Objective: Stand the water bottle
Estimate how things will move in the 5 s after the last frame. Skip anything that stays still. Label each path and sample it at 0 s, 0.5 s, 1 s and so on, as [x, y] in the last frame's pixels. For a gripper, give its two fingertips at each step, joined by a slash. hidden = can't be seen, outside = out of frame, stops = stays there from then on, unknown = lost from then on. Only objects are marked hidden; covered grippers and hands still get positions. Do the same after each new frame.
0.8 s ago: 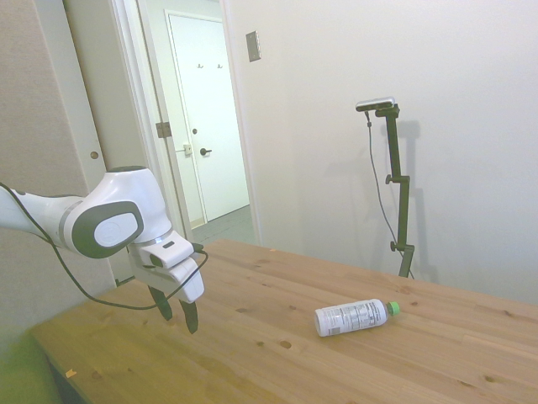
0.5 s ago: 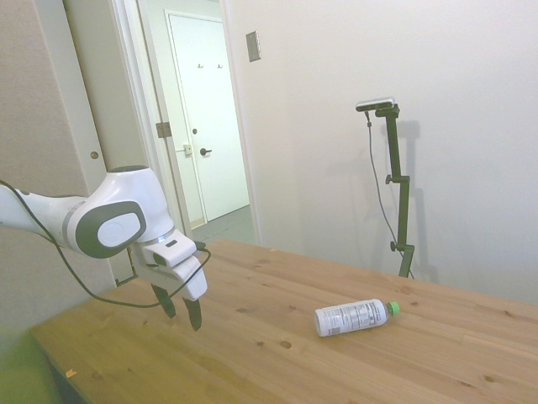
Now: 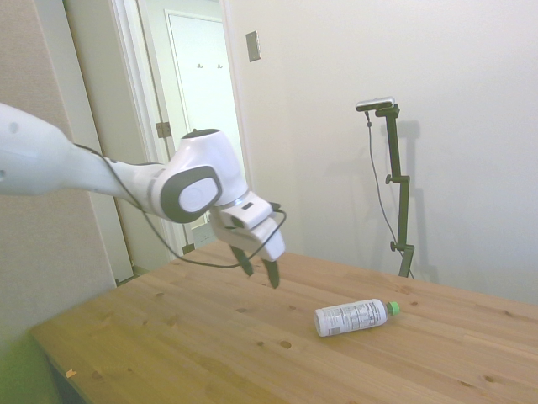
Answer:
white water bottle with green cap: [355, 317] [355, 317] [355, 317] [355, 317] [355, 317] [355, 317] [353, 319] [352, 320] [348, 309] [343, 285] [328, 262]
gripper: [280, 283]/[257, 271] [342, 259]/[319, 249] [382, 280]/[359, 267] [407, 304]/[385, 288] [406, 313]/[384, 296] [402, 316]/[381, 299] [397, 318]/[376, 301] [394, 319]/[380, 308] [384, 310]/[377, 305] [370, 255]/[364, 251] [335, 225]/[328, 223]

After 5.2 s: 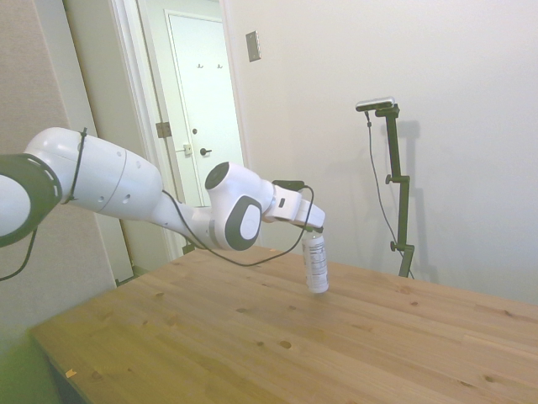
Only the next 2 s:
white water bottle with green cap: [315, 261] [293, 272] [294, 276] [297, 278] [301, 278]
gripper: [319, 228]/[312, 227] [295, 238]/[289, 236] [297, 243]/[290, 241] [300, 245]/[294, 243] [305, 244]/[298, 242]

